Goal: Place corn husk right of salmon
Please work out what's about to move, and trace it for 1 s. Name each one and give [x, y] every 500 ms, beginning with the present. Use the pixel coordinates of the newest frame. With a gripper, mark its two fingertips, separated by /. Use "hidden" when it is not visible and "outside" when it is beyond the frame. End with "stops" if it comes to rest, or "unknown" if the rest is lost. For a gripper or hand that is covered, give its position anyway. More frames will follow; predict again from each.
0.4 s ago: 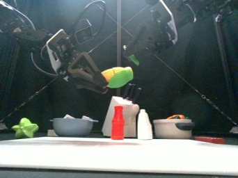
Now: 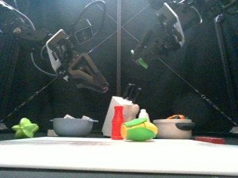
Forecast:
toy corn cob: [139, 130] [144, 130] [144, 130]
green corn husk piece: [139, 60] [161, 74] [213, 109]
right gripper: [133, 60]/[137, 63] [154, 74]/[158, 77] [206, 113]/[213, 114]

